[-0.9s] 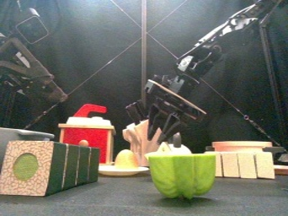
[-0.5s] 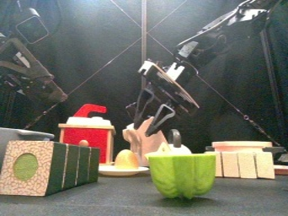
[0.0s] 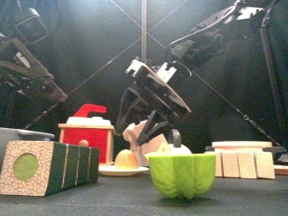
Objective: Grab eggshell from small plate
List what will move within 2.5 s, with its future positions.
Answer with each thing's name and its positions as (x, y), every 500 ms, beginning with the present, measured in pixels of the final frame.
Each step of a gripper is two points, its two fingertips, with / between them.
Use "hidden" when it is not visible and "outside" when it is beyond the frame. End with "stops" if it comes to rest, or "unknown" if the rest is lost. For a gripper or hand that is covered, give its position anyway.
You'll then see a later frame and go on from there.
right gripper: (118, 134)/(139, 144) (115, 150)/(135, 156) (114, 161)/(131, 162) (114, 161)/(130, 161) (112, 162)/(136, 164) (116, 164)/(139, 166)

